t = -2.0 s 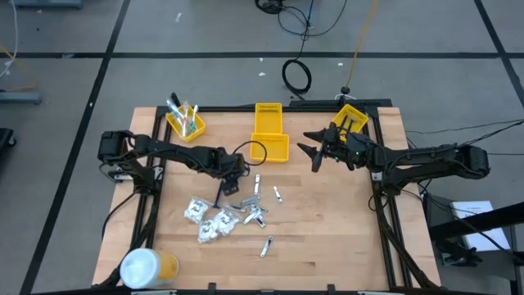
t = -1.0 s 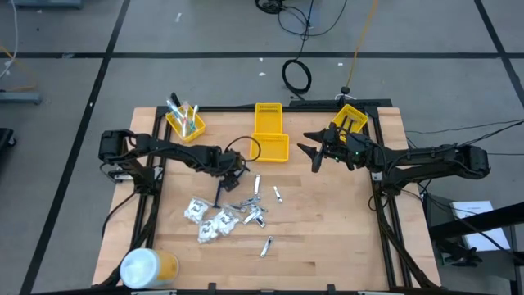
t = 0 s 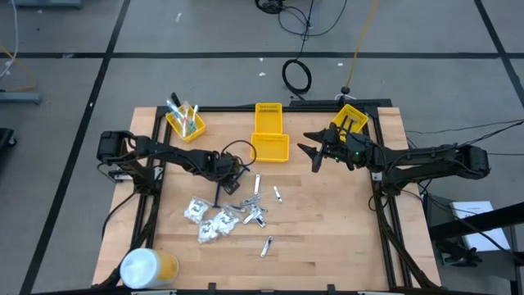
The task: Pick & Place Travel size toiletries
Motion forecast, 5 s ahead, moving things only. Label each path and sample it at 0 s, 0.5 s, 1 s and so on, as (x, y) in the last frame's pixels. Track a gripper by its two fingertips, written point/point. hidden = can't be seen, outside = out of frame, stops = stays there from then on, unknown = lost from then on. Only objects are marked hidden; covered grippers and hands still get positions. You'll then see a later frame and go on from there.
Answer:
blue disposable razor: hidden (235, 170) (253, 165) (267, 160) (269, 159) (269, 159) (269, 160) hidden hidden hidden hidden
robot's left gripper: (222, 176)/(226, 179) (227, 175)/(227, 175) (243, 156)/(243, 157) (272, 165)/(272, 165) (272, 162)/(272, 163) (272, 163)/(272, 163) (271, 163)/(272, 165) (261, 144)/(266, 158) (246, 137)/(253, 152) (244, 133)/(252, 146) (246, 135)/(254, 148)
robot's right gripper: (298, 143)/(302, 134) (298, 143)/(302, 134) (297, 142)/(301, 133) (287, 156)/(288, 144) (274, 167)/(274, 152) (269, 165)/(269, 155) (269, 161)/(269, 160) (273, 146)/(273, 145) (328, 121)/(330, 121) (347, 121)/(349, 121) (343, 122)/(354, 120)

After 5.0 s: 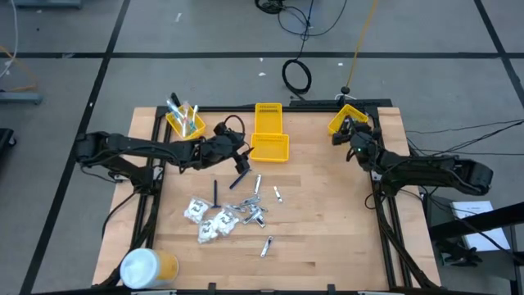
blue disposable razor: (239, 179) (239, 179) (239, 179) (239, 179) (239, 179) (240, 178) (241, 178) (242, 168) (264, 155) (279, 152) (292, 156)
robot's left gripper: (246, 135)/(254, 148) (245, 135)/(253, 148) (245, 135)/(253, 148) (242, 138)/(249, 151) (231, 166)/(237, 178) (231, 179)/(237, 191) (228, 187)/(230, 190) (231, 173)/(231, 174) (264, 159)/(264, 159) (280, 155)/(280, 155) (292, 159)/(292, 159)
robot's right gripper: (343, 122)/(354, 120) (345, 121)/(356, 120) (337, 124)/(346, 123) (324, 124)/(332, 121) (320, 126)/(326, 122) (320, 126)/(325, 122) (320, 126)/(325, 122) (320, 126)/(325, 122) (313, 142)/(315, 133) (294, 157)/(295, 145) (287, 160)/(288, 148)

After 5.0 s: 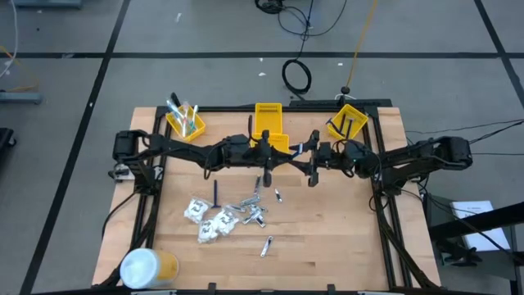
blue disposable razor: (292, 156) (292, 156) (296, 143) (334, 122) (346, 117) (349, 122) hidden hidden hidden hidden hidden
robot's left gripper: (292, 159)/(292, 159) (292, 158)/(292, 159) (286, 152)/(287, 161) (262, 141)/(267, 155) (262, 142)/(267, 155) (257, 145)/(262, 158) (256, 145)/(261, 158) (227, 162)/(235, 172) (206, 191)/(218, 195) (207, 196)/(219, 199) (210, 195)/(211, 195)
robot's right gripper: (287, 160)/(288, 148) (288, 154)/(288, 152) (290, 141)/(291, 140) (336, 119)/(338, 119) (342, 119)/(347, 118) (334, 117)/(348, 114) (341, 122)/(354, 118) (334, 119)/(346, 116) (331, 120)/(343, 117) stops

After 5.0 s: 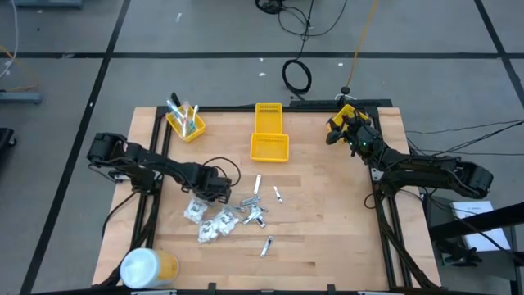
blue disposable razor: (215, 193) (243, 157) (278, 155) (289, 158) (294, 158) (296, 149) hidden hidden hidden (340, 121) (340, 122)
robot's left gripper: (210, 195)/(211, 195) (243, 160)/(243, 160) (281, 156)/(281, 157) (293, 159)/(293, 160) (295, 160)/(295, 160) (294, 154)/(295, 162) (257, 127)/(266, 143) (230, 124)/(239, 134) (228, 124)/(237, 134) (225, 129)/(233, 139) (237, 152)/(242, 163)
robot's right gripper: (329, 118)/(340, 115) (319, 122)/(327, 116) (307, 149)/(309, 136) (291, 158)/(292, 144) (289, 157)/(290, 149) (289, 152)/(289, 150) (324, 118)/(325, 118) (343, 110)/(345, 110) (335, 113)/(346, 111) (328, 109)/(339, 104) (296, 168)/(296, 156)

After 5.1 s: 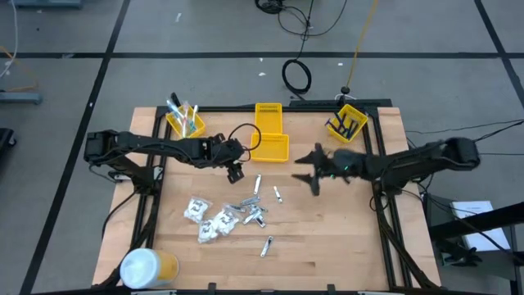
silver nail clipper: (257, 184) (257, 184) (257, 184) (257, 184) hidden hidden hidden hidden (260, 155) (265, 128) (266, 122)
robot's left gripper: (236, 152)/(242, 164) (239, 152)/(244, 163) (246, 156)/(249, 169) (251, 163)/(255, 174) (252, 179)/(257, 190) (250, 181)/(257, 191) (246, 183)/(250, 189) (248, 185)/(248, 186) (252, 158)/(252, 159) (265, 130)/(266, 130) (259, 125)/(261, 128)
robot's right gripper: (291, 174)/(293, 162) (282, 188)/(282, 175) (283, 188)/(283, 175) (283, 187)/(283, 174) (282, 182)/(284, 170) (283, 183)/(284, 170) (283, 183)/(284, 170) (283, 182)/(285, 170) (290, 180)/(291, 167) stops

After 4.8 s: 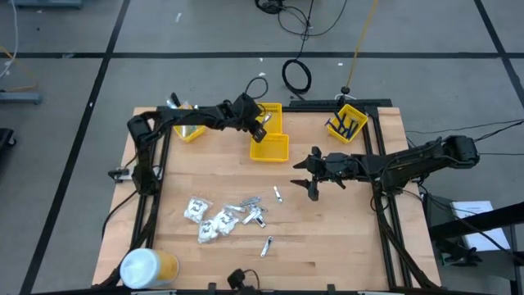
small silver nail clipper: (278, 194) (278, 194) hidden hidden hidden hidden hidden hidden (272, 201) (267, 206) (274, 202)
silver nail clipper: (250, 201) (250, 201) (250, 201) (250, 201) (250, 201) (250, 201) (250, 201) (250, 201) (248, 201) (239, 202) (239, 202)
robot's left gripper: (261, 127)/(262, 127) (261, 122)/(266, 127) (258, 112)/(264, 120) (249, 119)/(254, 129) (246, 124)/(251, 134) stops
robot's right gripper: (290, 180)/(292, 167) (290, 180)/(292, 167) (283, 183)/(287, 171) (273, 199)/(281, 189) (280, 199)/(285, 194) (281, 199)/(281, 198) (272, 199)/(272, 198) (274, 209)/(277, 202) (279, 205)/(281, 200) (282, 206)/(282, 206) (277, 202)/(277, 202)

